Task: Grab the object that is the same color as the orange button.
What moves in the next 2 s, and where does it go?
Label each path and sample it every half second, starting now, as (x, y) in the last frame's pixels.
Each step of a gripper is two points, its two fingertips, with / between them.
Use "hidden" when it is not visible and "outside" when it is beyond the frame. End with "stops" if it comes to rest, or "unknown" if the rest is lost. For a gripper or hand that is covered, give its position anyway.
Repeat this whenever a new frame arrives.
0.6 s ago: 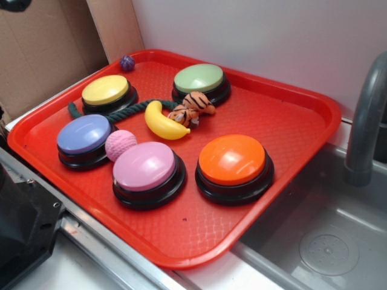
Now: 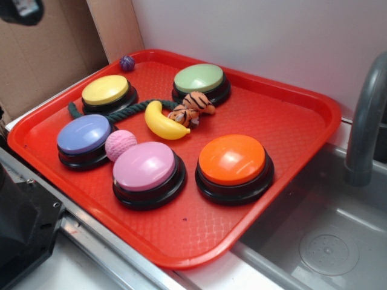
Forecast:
robot's right gripper: (2, 17)/(35, 24) (66, 39)/(113, 40) (140, 73)/(185, 74) (171, 103)/(213, 108) (184, 115)/(219, 122)

